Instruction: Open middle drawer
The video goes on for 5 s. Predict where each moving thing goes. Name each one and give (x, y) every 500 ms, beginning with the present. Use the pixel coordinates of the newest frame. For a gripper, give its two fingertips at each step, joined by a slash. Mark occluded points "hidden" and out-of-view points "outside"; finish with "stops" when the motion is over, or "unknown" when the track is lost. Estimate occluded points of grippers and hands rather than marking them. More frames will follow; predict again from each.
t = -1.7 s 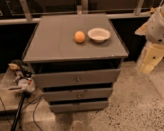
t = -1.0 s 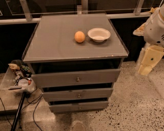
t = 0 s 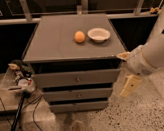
robot gripper: (117, 56)/(122, 97) (114, 65)/(117, 105) (109, 73)/(111, 111) (104, 80)/(106, 116) (101, 87)/(101, 120) (100, 91)/(96, 121) (99, 89)/(94, 118) (98, 88)/(92, 115) (98, 85)/(92, 111) (99, 84)/(92, 108) (98, 85)/(93, 109)

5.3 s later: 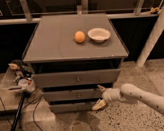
robot gripper: (97, 85)/(93, 110) (96, 86)/(92, 109) (95, 85)/(91, 108) (95, 84)/(91, 107) (95, 83)/(90, 105) (95, 84)/(91, 105) (95, 84)/(91, 105) (94, 85)/(90, 101) (93, 87)/(91, 94) stops

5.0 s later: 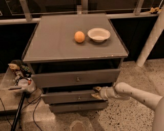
grey wooden drawer with metal knob: (77, 94) (77, 95) (77, 96) (77, 97) (77, 97) (77, 97) (77, 98) (77, 99) (77, 99) stops
robot gripper: (93, 88)/(91, 94) (93, 89)/(92, 96) (93, 90)/(92, 96) (94, 92)/(92, 99) (94, 92)/(92, 99) (93, 92)/(92, 99) (93, 94)/(92, 101) (94, 95)/(93, 102) (95, 96)/(94, 103) (95, 98)/(94, 105) (95, 98)/(94, 106)

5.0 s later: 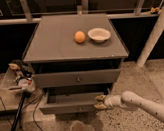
grey wooden drawer with metal knob: (77, 100) (77, 100) (77, 100) (77, 100) (77, 102) (77, 103) stops
robot gripper: (95, 98)/(94, 106) (95, 98)/(94, 106) (96, 97)/(94, 106) (96, 98)/(94, 106) (97, 101)/(96, 108) (98, 104)/(97, 112) (99, 105)/(97, 113) stops

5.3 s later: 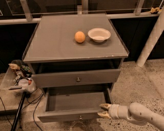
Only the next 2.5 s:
robot gripper: (99, 105)/(98, 113) (100, 106)/(98, 114) (100, 107)/(99, 115) (100, 110)/(99, 117) stops

